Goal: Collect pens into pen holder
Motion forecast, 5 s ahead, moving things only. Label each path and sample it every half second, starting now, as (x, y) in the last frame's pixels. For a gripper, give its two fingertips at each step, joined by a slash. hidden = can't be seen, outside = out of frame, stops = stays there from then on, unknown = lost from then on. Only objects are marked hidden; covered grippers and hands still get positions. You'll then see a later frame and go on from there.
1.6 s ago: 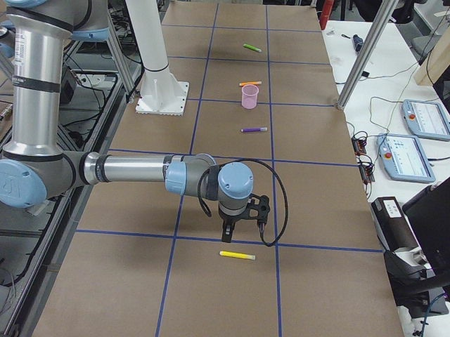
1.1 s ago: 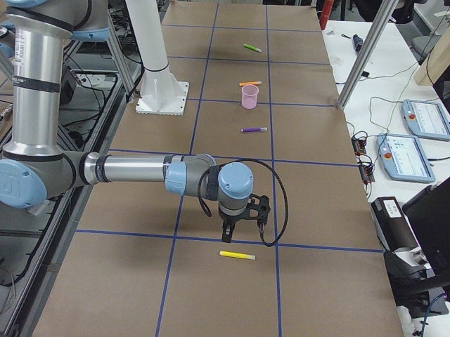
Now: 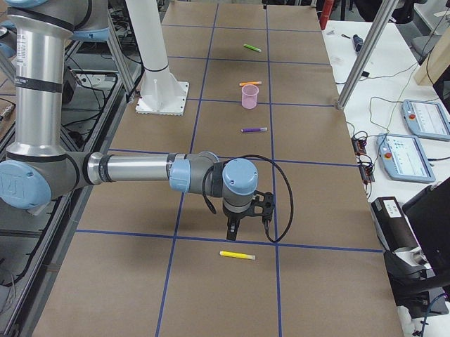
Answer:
robot's left gripper: (271, 5)/(265, 11) (271, 13)/(265, 19) (266, 28)/(261, 34) (261, 39)/(256, 45) (259, 44)/(254, 50) (259, 46)/(255, 51) (258, 48)/(255, 53) (258, 50)/(255, 53) (257, 51)/(256, 53) (257, 51)/(256, 52) (262, 46)/(261, 47)
robot's right gripper: (235, 209)/(232, 234) (236, 208)/(232, 234) (235, 209)/(232, 234) (235, 209)/(231, 234) (235, 209)/(232, 235) (235, 209)/(232, 235) (235, 209)/(232, 234) (235, 209)/(232, 234) (237, 207)/(234, 233) (239, 204)/(236, 229) (245, 206)/(243, 231)

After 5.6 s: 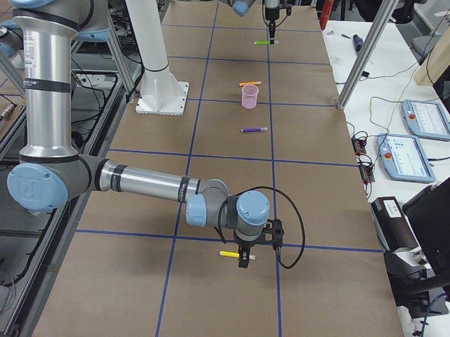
green pen: (266, 43) (269, 45) (272, 47) (273, 48) (274, 49) (274, 50) (274, 50) (274, 50) (273, 58) (268, 69) (263, 79)
yellow pen: (238, 256) (238, 256) (238, 256) (238, 256) (238, 256) (238, 256) (238, 256) (242, 251) (255, 236) (268, 221) (271, 209)
robot's left gripper: (272, 44)/(272, 46) (279, 45)/(280, 46) (280, 48)/(280, 49) (280, 49)/(280, 50) (280, 49)/(280, 50) (280, 50)/(281, 51) (280, 50)/(281, 51) (280, 51)/(281, 52) (282, 55)/(282, 56) (274, 68)/(275, 69) (267, 78)/(267, 79)
robot's right gripper: (243, 235)/(242, 261) (243, 238)/(242, 262) (248, 240)/(246, 264) (250, 241)/(248, 264) (247, 247)/(246, 271) (245, 246)/(244, 269) (244, 253)/(244, 262) (247, 253)/(247, 257) (262, 234)/(263, 238) (277, 216)/(278, 220) (281, 201)/(281, 206)

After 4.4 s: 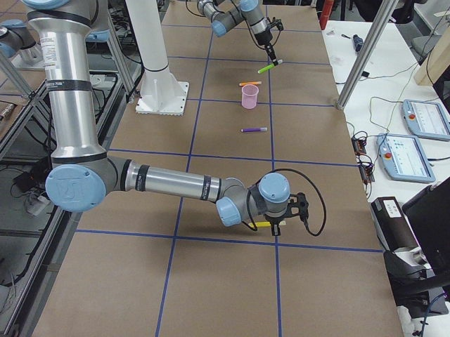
green pen: (270, 67) (264, 77) (259, 86) (256, 89) (252, 93) stops
yellow pen: (267, 224) (271, 212) (274, 201) (275, 190) (276, 180) (276, 172) (275, 167) (274, 163) (274, 160) stops
robot's left gripper: (277, 65)/(277, 66) (268, 76)/(269, 77) (266, 83)/(266, 85) (264, 86)/(264, 88) (262, 78)/(261, 85) (266, 70)/(266, 77) (261, 66)/(264, 75) (258, 74)/(260, 83) (257, 80)/(260, 88) stops
robot's right gripper: (274, 222)/(275, 226) (281, 203)/(281, 208) (281, 199)/(281, 204) (280, 193)/(280, 197) (283, 185)/(283, 189) (283, 167)/(284, 171) (282, 161)/(282, 165) (280, 161)/(281, 164) (280, 160)/(280, 164) (281, 157)/(281, 161) (280, 155)/(280, 159)

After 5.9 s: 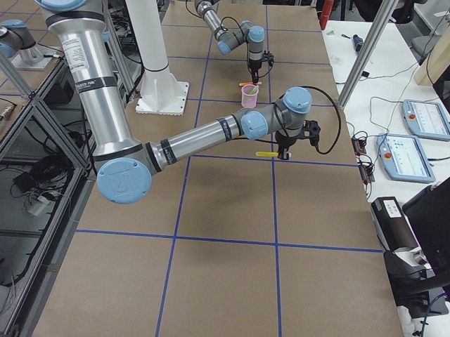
yellow pen: (274, 154) (273, 138) (272, 122) (270, 107) (265, 95) (260, 84) (259, 83) (259, 85) (258, 87) (254, 91) (250, 94)
orange pen: (250, 84) (253, 76) (257, 69) (260, 61) (265, 52) (269, 43) stops
robot's left gripper: (254, 84)/(255, 88) (255, 85)/(255, 86) (259, 73)/(259, 75) (264, 63)/(265, 64) (271, 51)/(271, 52) (274, 43)/(274, 44) stops
robot's right gripper: (280, 154)/(280, 157) (280, 153)/(280, 156) (279, 135)/(280, 139) (276, 104)/(276, 107) (265, 88)/(265, 91) (263, 81)/(263, 84) (264, 79)/(264, 82) (266, 81)/(266, 83) (264, 85)/(264, 87) (261, 85)/(261, 87) (259, 78)/(260, 86)

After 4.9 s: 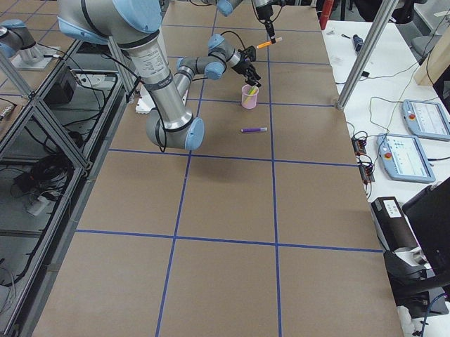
orange pen: (269, 43) (273, 43) (274, 46) (271, 56) (267, 65) (263, 73) (259, 79) hidden hidden hidden hidden
robot's left gripper: (274, 44)/(274, 45) (277, 43)/(278, 44) (280, 47)/(280, 47) (275, 57)/(276, 58) (269, 65)/(270, 66) (269, 74)/(269, 75) (267, 80)/(268, 81) (263, 84)/(263, 85) (261, 83)/(262, 87) (260, 75)/(261, 83) (268, 61)/(268, 69)
robot's right gripper: (260, 81)/(260, 87) (261, 75)/(262, 87) (266, 90)/(266, 104) (266, 108)/(265, 120) (266, 118)/(266, 130) (267, 120)/(267, 132) (267, 120)/(267, 132) (265, 120)/(265, 132) (263, 120)/(263, 132) (261, 122)/(261, 133) (260, 124)/(261, 134)

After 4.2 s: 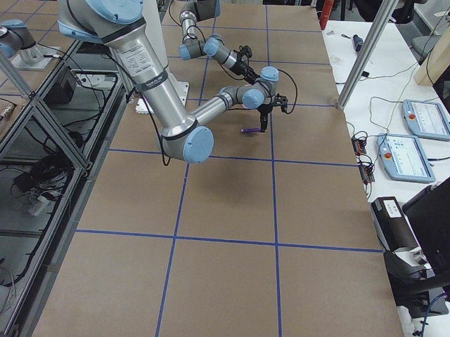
purple pen: (254, 130) (254, 130) (254, 130) (254, 130) (255, 128) (256, 125) (257, 123) (267, 104) (268, 94) (265, 89) (261, 84)
robot's left gripper: (260, 80)/(262, 86) (262, 69)/(263, 77) (271, 54)/(271, 62) (274, 50)/(275, 58) (274, 50)/(275, 58) (274, 49)/(275, 57) (275, 48)/(276, 56) (276, 39)/(276, 48) (273, 37)/(272, 46) stops
robot's right gripper: (262, 120)/(262, 132) (261, 123)/(261, 134) (260, 125)/(260, 134) (258, 128)/(258, 134) (258, 129)/(258, 133) (258, 128)/(258, 131) (261, 123)/(261, 126) (269, 105)/(270, 108) (279, 83)/(279, 85) (271, 76)/(271, 78) (266, 78)/(266, 81)

